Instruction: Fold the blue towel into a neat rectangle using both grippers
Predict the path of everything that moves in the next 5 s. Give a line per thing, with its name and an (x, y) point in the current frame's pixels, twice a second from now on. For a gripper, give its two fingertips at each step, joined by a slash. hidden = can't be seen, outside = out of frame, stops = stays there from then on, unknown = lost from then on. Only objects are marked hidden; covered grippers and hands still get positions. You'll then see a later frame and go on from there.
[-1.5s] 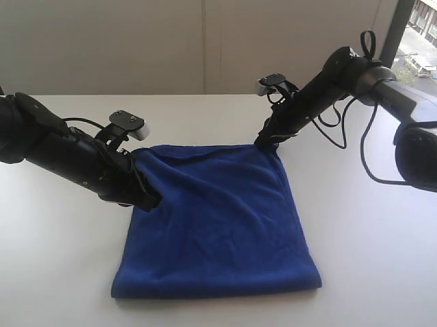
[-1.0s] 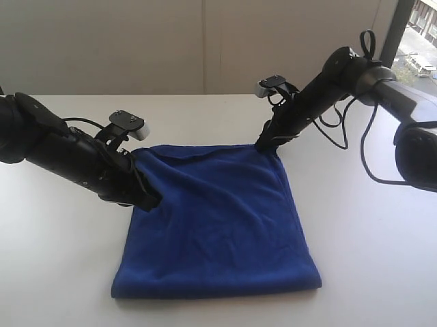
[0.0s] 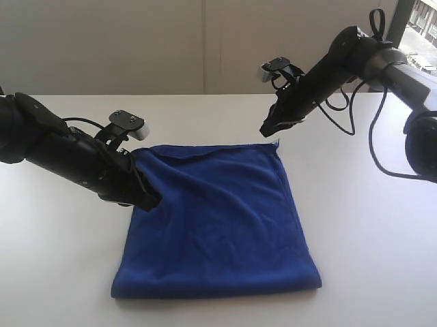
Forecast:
blue towel: (216, 223) (216, 223) (216, 222) (218, 220) (222, 216) (226, 212) (228, 209) (230, 209) (230, 210) (224, 211) (218, 213)
robot's left gripper: (158, 200)/(160, 200) (158, 200)/(160, 200) (158, 199)/(160, 200) (158, 199)/(160, 200) (158, 199)/(159, 199) (152, 192)/(154, 193) (152, 193)/(154, 194) (188, 219)/(190, 220) (175, 227)/(176, 228) (168, 218)/(170, 219) (127, 200)/(128, 201)
robot's right gripper: (262, 134)/(262, 134) (256, 151)/(264, 146) (256, 150)/(259, 148) (266, 139)/(267, 139) (275, 138)/(286, 132) (276, 128)/(291, 119) (275, 138)/(293, 128) (274, 138)/(294, 127) (283, 135)/(304, 127) (286, 113)/(307, 104) (287, 106)/(300, 102)

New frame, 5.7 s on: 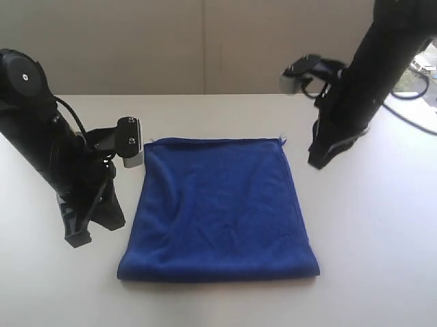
blue towel: (218, 213) (218, 213) (218, 213) (217, 213) (215, 216) (210, 225) (210, 209) (209, 194) (209, 185) stops
robot's left gripper: (118, 222)/(118, 224) (136, 257)/(128, 279) (138, 250)/(127, 288) (138, 256)/(127, 294) (135, 278)/(133, 285) (108, 273)/(107, 278) (127, 186)/(128, 190) (130, 166)/(131, 171) (131, 157)/(133, 162) (141, 154)/(143, 158) (139, 159)/(147, 177)
robot's right gripper: (313, 163)/(313, 162) (297, 244)/(297, 243) (307, 281)/(297, 250) (309, 290)/(300, 256) (302, 276)/(302, 274) (308, 282)/(307, 279) (282, 185)/(282, 183) (288, 175)/(289, 174) (285, 159)/(286, 157) (280, 164)/(281, 163) (279, 175)/(283, 169)

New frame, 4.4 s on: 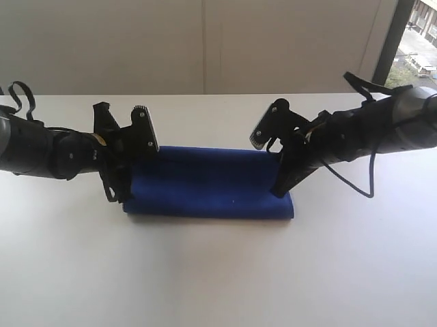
blue towel: (210, 183) (210, 184) (211, 184) (212, 185) (212, 185) (213, 185) (215, 187) stops
robot's left gripper: (141, 150)/(142, 154) (141, 164)/(144, 172) (136, 134)/(152, 165) (131, 121)/(150, 151) (139, 153)/(141, 154) (155, 199)/(157, 201) (151, 194)/(152, 196) (153, 163)/(155, 165) (153, 170)/(154, 171) (152, 139)/(153, 140) (42, 111)/(44, 112)
robot's right gripper: (280, 162)/(281, 161) (280, 173)/(282, 172) (276, 174)/(290, 155) (294, 154)/(311, 136) (300, 144)/(301, 144) (259, 200)/(259, 200) (274, 191)/(274, 191) (267, 147)/(267, 147) (269, 154)/(269, 154) (275, 101)/(275, 101) (376, 38)/(376, 38)

